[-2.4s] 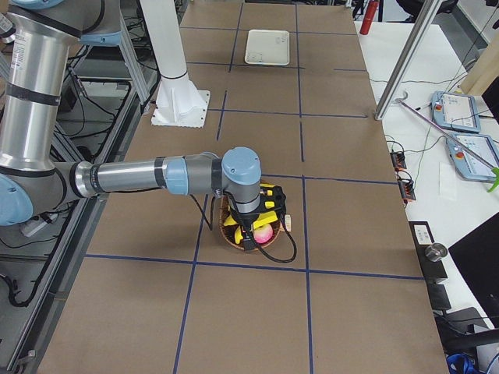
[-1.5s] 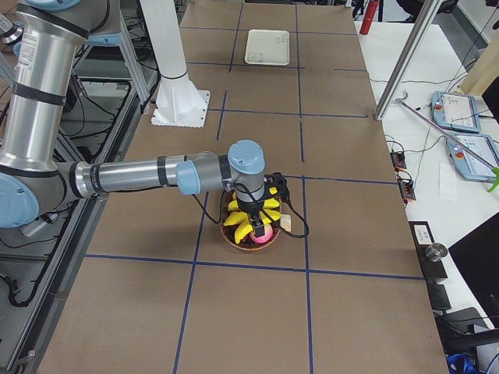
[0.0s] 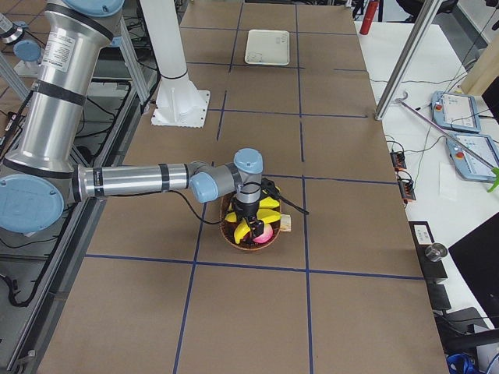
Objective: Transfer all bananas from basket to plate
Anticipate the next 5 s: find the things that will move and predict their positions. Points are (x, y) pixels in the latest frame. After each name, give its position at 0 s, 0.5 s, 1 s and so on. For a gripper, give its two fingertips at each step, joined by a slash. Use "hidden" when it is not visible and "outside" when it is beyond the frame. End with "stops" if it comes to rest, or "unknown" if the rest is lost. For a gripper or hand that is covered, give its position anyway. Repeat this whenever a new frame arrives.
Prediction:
yellow banana: (256, 224) (257, 223) (259, 222) (268, 213) (277, 204) (286, 189) (293, 159) (290, 133) (286, 109) (280, 95) (276, 83)
robot's left gripper: outside outside outside outside outside outside outside (288, 2)/(284, 6) (286, 15)/(284, 16) (286, 26)/(287, 25) (280, 42)/(282, 40)
robot's right gripper: (240, 221)/(254, 237) (244, 226)/(253, 236) (246, 228)/(253, 236) (249, 228)/(255, 235) (257, 223)/(262, 231) (270, 197)/(275, 205) (277, 164)/(281, 172) (276, 129)/(279, 137) (269, 113)/(271, 121) (262, 98)/(264, 105) (257, 84)/(259, 92)

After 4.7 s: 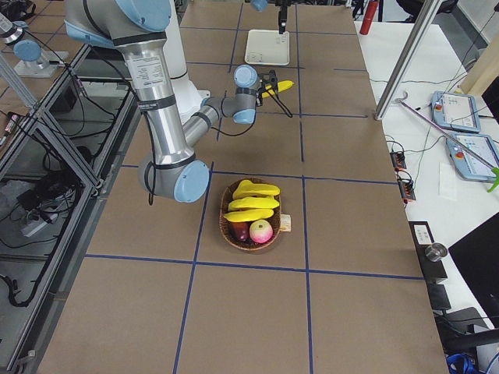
yellow banana: (278, 88) (275, 79) (273, 69) (271, 63) (270, 61) (270, 60) (270, 59) (275, 48) (277, 40) (274, 35) (272, 31)
robot's left gripper: (283, 34)/(285, 32) (277, 50)/(279, 48) (273, 59)/(275, 57) (271, 64)/(273, 62) (271, 66)/(272, 66) (271, 66)/(272, 66) (272, 64)/(273, 64) (282, 54)/(283, 54) (282, 39)/(284, 40) (278, 33)/(280, 35) (277, 32)/(279, 34)
robot's right gripper: (260, 91)/(261, 99) (256, 79)/(257, 86) (255, 69)/(256, 76) (254, 65)/(255, 72) (254, 63)/(254, 70) (253, 59)/(255, 69) (254, 54)/(256, 72) (259, 63)/(260, 82) (263, 84)/(262, 101) (266, 111)/(267, 127) (268, 130)/(271, 147)

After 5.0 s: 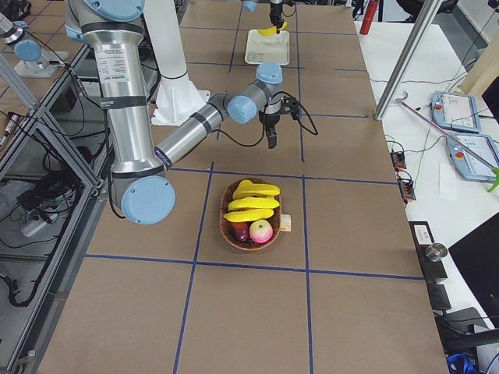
yellow banana: (257, 189) (257, 189) (257, 189) (257, 189) (257, 189) (257, 189) (257, 189) (256, 189) (256, 186) (259, 172) (262, 155)
robot's left gripper: (277, 32)/(279, 34) (278, 24)/(283, 30) (282, 19)/(286, 25) (282, 19)/(286, 24) (282, 19)/(286, 24) (281, 19)/(285, 24) (281, 19)/(285, 24) (281, 20)/(285, 24) (282, 20)/(286, 24) (282, 20)/(286, 24) (284, 24)/(285, 27)
robot's right gripper: (268, 130)/(271, 147) (266, 138)/(270, 155) (258, 152)/(263, 169) (255, 167)/(258, 185) (250, 171)/(251, 187) (244, 181)/(246, 195) (244, 187)/(246, 198) (243, 190)/(245, 199) (244, 187)/(246, 194) (247, 169)/(248, 176) (254, 150)/(256, 157)

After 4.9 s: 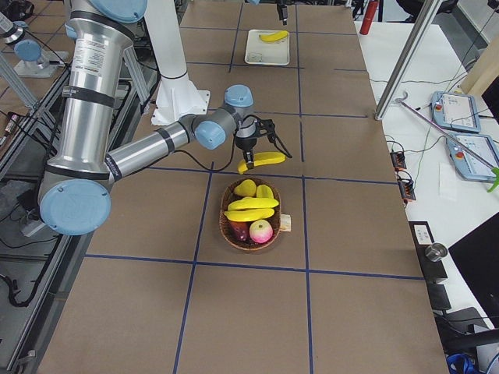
yellow banana: (262, 161) (263, 136) (264, 111) (263, 92) (260, 81) (261, 76) (263, 71) (263, 70) (263, 69) (270, 64) (277, 59)
robot's left gripper: (284, 23)/(286, 27) (285, 29)/(285, 31) (284, 37)/(284, 36) (281, 48)/(283, 45) (275, 57)/(278, 53) (271, 66)/(273, 62) (265, 75)/(267, 72) (265, 77)/(266, 75) (265, 76)/(266, 75) (267, 76)/(268, 75) (281, 65)/(284, 66)
robot's right gripper: (252, 154)/(254, 161) (257, 130)/(258, 138) (255, 110)/(256, 118) (248, 89)/(249, 96) (247, 79)/(248, 87) (249, 73)/(250, 81) (250, 70)/(250, 77) (250, 69)/(250, 77) (250, 65)/(251, 80) (252, 66)/(253, 84) (254, 75)/(254, 93)

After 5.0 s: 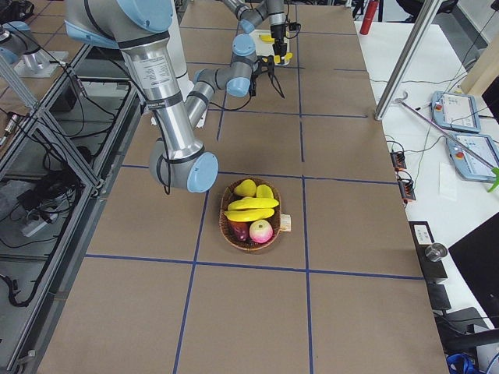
yellow banana: (278, 58) (273, 47) (272, 43) stops
robot's left gripper: (282, 65)/(284, 65) (281, 49)/(284, 50) (280, 42)/(283, 43) (283, 36)/(286, 37) (282, 33)/(288, 36) (280, 29)/(289, 32) (280, 30)/(288, 33) (278, 33)/(286, 36) stops
robot's right gripper: (254, 76)/(254, 93) (260, 93)/(261, 110) (264, 108)/(267, 124) (265, 111)/(268, 127) (265, 111)/(269, 127) (266, 122)/(269, 139) (252, 150)/(257, 167) (244, 168)/(250, 186) (240, 184)/(246, 202) (239, 190)/(245, 209) (243, 190)/(248, 208)

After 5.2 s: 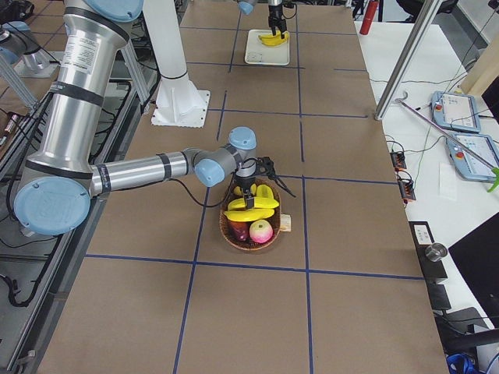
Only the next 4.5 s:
yellow banana: (253, 203) (254, 200) (255, 193) (257, 185) (259, 171) (264, 147) (268, 122) (265, 98) (263, 85) (262, 75)
robot's left gripper: (276, 36)/(284, 39) (276, 36)/(284, 39) (276, 36)/(284, 39) (276, 37)/(284, 40) (280, 39)/(287, 41) (281, 48)/(284, 47) (280, 52)/(282, 49) (276, 58)/(278, 54) (271, 66)/(273, 62) (269, 71)/(271, 68)
robot's right gripper: (244, 190)/(249, 207) (245, 194)/(249, 205) (245, 197)/(248, 205) (248, 192)/(250, 199) (253, 174)/(255, 182) (262, 148)/(264, 156) (259, 122)/(261, 129) (253, 95)/(254, 102) (250, 79)/(252, 87) (250, 73)/(252, 81)

